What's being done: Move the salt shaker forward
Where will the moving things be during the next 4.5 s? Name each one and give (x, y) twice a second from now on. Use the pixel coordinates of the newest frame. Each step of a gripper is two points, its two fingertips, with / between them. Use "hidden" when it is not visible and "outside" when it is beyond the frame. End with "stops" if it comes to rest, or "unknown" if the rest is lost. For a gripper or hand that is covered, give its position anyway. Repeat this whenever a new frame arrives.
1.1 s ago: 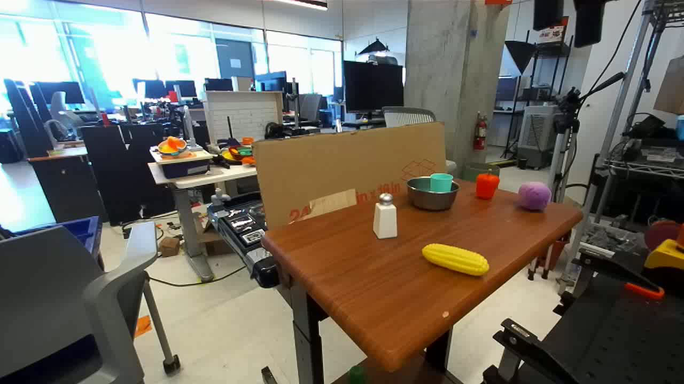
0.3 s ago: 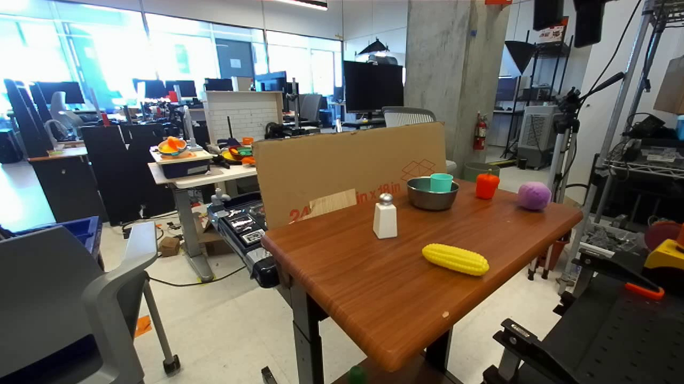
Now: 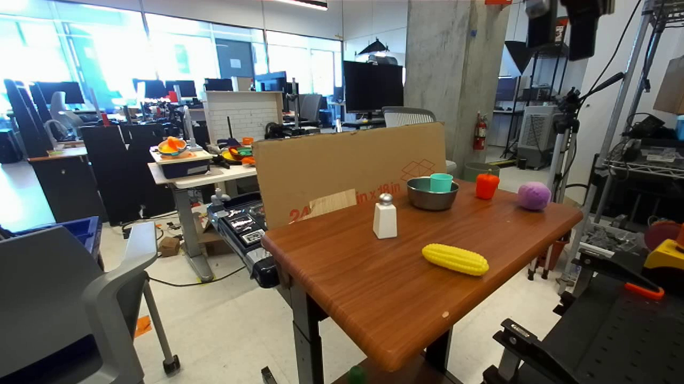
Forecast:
white salt shaker: (385, 218) (385, 218) (385, 218) (385, 218) (386, 215) (409, 191) (469, 163) (492, 190) (509, 211) (515, 218)
gripper: (583, 55)/(547, 44) (505, 151)/(465, 165) (453, 199)/(413, 216) (411, 199)/(371, 214) (392, 211)/(371, 221) (412, 181)/(397, 188) (482, 154)/(467, 162) (504, 185)/(489, 192) (518, 210)/(503, 216) (530, 207)/(502, 218)

